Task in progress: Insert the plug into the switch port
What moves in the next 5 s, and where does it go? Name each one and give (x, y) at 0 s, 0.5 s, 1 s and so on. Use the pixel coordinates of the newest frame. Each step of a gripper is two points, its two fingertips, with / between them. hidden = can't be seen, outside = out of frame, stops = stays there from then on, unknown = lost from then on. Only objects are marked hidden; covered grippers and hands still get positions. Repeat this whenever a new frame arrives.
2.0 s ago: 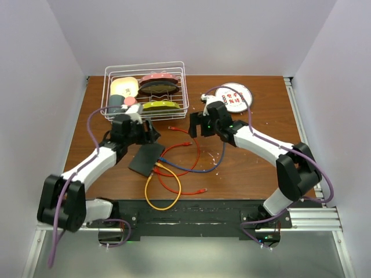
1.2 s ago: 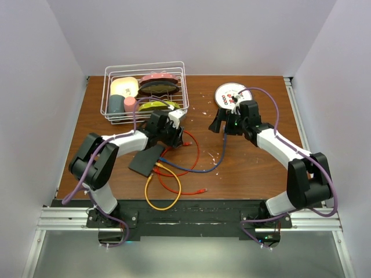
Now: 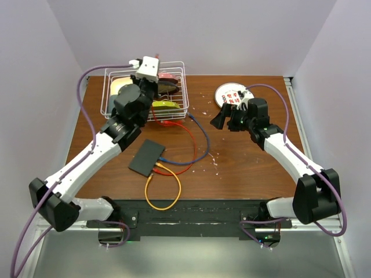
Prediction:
red network cable: (161, 98) (173, 101) (192, 122) (209, 153) (213, 157) (213, 156) (214, 156) (214, 155) (214, 153) (212, 149) (202, 148)
robot's left gripper: (154, 71)/(154, 71) (147, 63)/(147, 63) (176, 116)/(176, 116) (182, 143)/(191, 141) (171, 135)/(188, 132) (143, 129)/(159, 124) (143, 136)/(159, 132) (143, 138)/(159, 134) (144, 138)/(160, 134) (145, 139)/(161, 135) (159, 131)/(171, 132)
robot's right gripper: (212, 122)/(227, 123) (214, 119)/(230, 121) (215, 112)/(230, 111) (208, 121)/(222, 120) (198, 128)/(213, 125) (186, 143)/(198, 139) (186, 148)/(191, 146) (183, 149)/(189, 147) (184, 149)/(189, 147) (187, 151)/(187, 151) (179, 149)/(179, 149)

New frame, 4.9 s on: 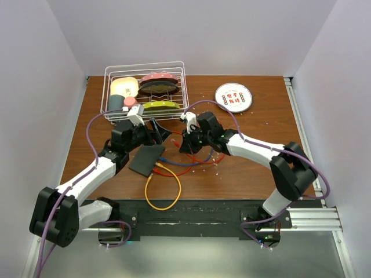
red network cable: (203, 148) (197, 145) (197, 144) (197, 142) (197, 142) (197, 143) (197, 144) (199, 146) (200, 147) (200, 147) (196, 146)
robot's left gripper: (157, 132)/(170, 132) (168, 131)/(176, 134) (175, 132)/(175, 132) (174, 134)/(175, 134) (174, 134)/(174, 134) (174, 134)/(174, 134) (174, 134)/(174, 134) (167, 133)/(175, 135) (147, 125)/(159, 124) (139, 143)/(149, 141) (142, 145)/(148, 143)
robot's right gripper: (180, 150)/(181, 150) (176, 149)/(176, 149) (177, 146)/(177, 146) (173, 146)/(178, 140) (173, 143)/(178, 138) (172, 144)/(176, 140) (172, 145)/(173, 145) (174, 145)/(175, 145) (176, 152)/(176, 152) (175, 156)/(175, 156) (173, 160)/(174, 159)

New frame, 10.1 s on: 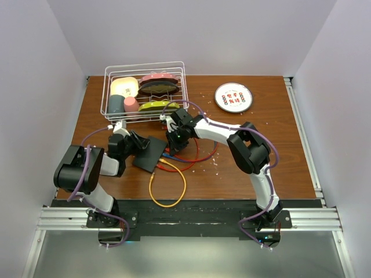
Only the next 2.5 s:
yellow network cable: (168, 183) (172, 183) (179, 183) stops
robot's left gripper: (147, 143)/(151, 141) (147, 144)/(154, 141) (139, 135)/(153, 131) (127, 124)/(144, 121) (127, 120)/(143, 117) (123, 118)/(140, 115)
robot's right gripper: (170, 154)/(171, 154) (171, 154)/(172, 153) (169, 147)/(179, 140) (174, 130)/(191, 118) (188, 124)/(207, 111) (183, 127)/(200, 112)

